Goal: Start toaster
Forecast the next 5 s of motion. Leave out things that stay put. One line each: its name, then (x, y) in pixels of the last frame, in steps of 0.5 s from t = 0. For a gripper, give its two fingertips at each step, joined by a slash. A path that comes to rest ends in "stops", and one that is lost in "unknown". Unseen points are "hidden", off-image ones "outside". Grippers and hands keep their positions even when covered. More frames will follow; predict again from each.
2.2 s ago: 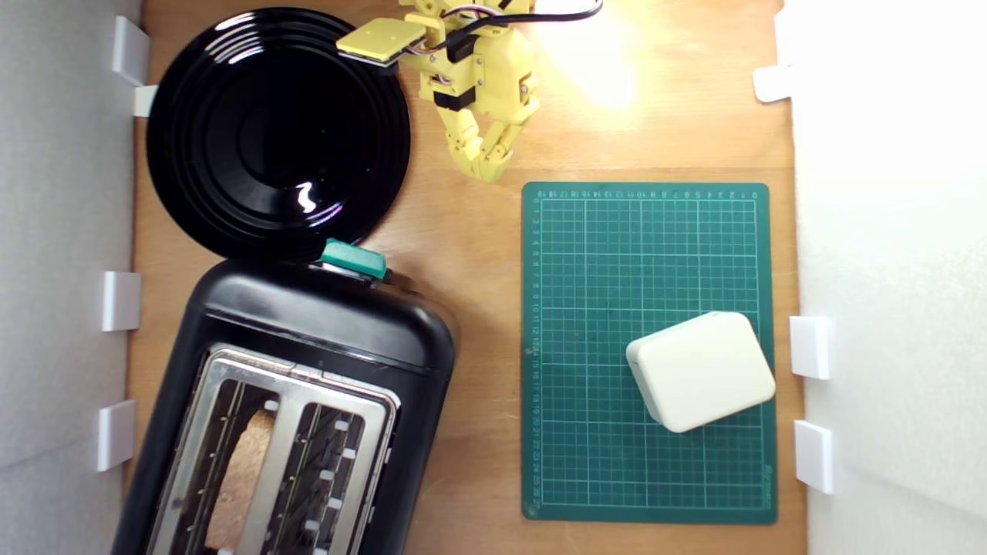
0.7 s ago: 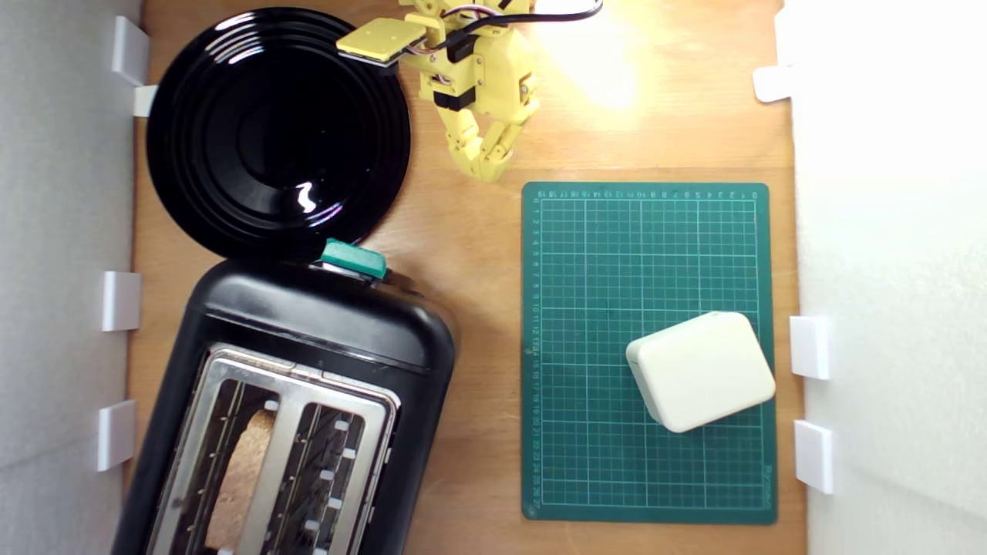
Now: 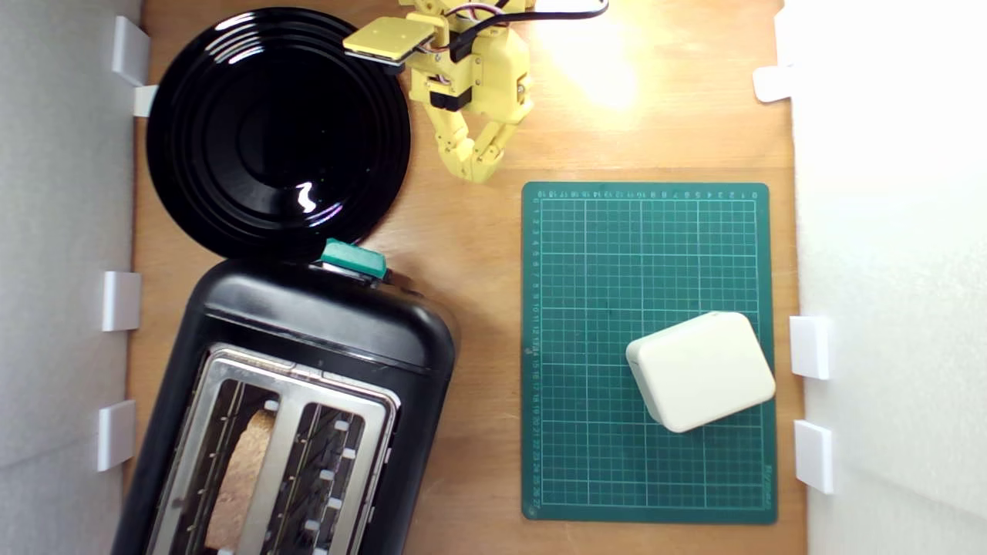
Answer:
slice of bread: (241, 481) (241, 481) (241, 481) (241, 481) (241, 481) (241, 481) (244, 478) (252, 470) (257, 467) (266, 459) (270, 456)
yellow robot gripper: (466, 177)/(475, 179) (404, 170)/(413, 173) (379, 195)/(390, 198) (362, 224)/(373, 228) (347, 244)/(359, 248) (341, 262)/(353, 265) (337, 268)/(349, 271) (343, 270)/(355, 273) (350, 269)/(362, 272) (362, 269)/(373, 273) (369, 272)/(380, 275)

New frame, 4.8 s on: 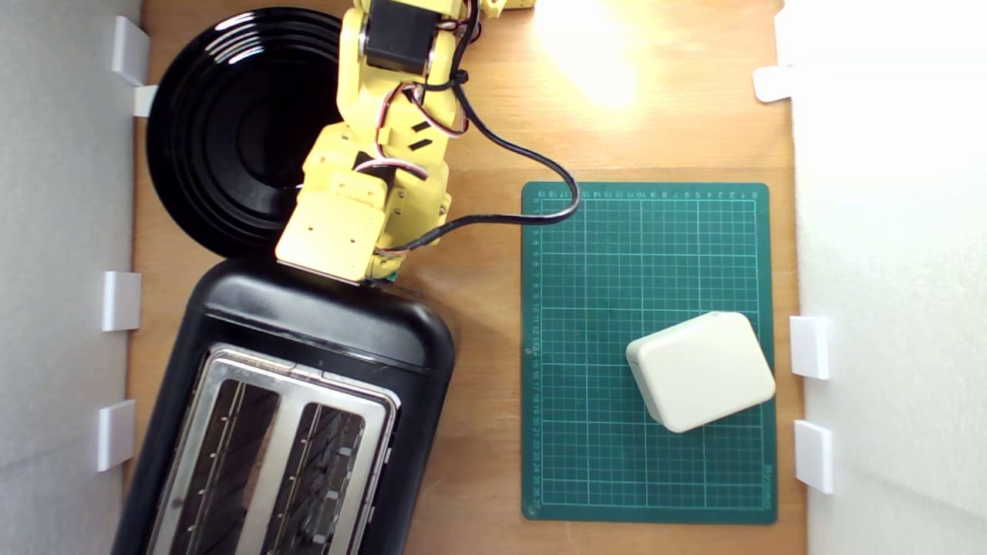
yellow robot gripper: (367, 271)/(378, 274) (373, 272)/(383, 276) (373, 273)/(384, 276) (369, 274)/(380, 277) (366, 274)/(377, 277) (367, 273)/(377, 276) (373, 246)/(383, 249) (387, 220)/(398, 224) (415, 165)/(426, 168) (438, 148)/(449, 150) (440, 182)/(451, 184)

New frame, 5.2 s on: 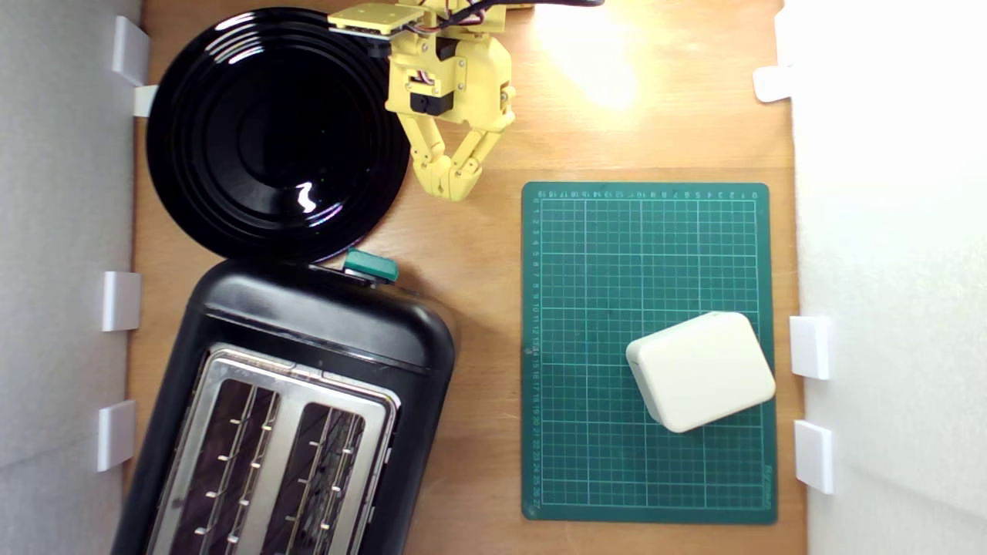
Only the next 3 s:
yellow robot gripper: (441, 196)/(452, 197) (441, 196)/(452, 197) (441, 196)/(452, 197) (443, 193)/(453, 195) (469, 184)/(479, 185) (487, 179)/(496, 180) (489, 179)/(498, 180)

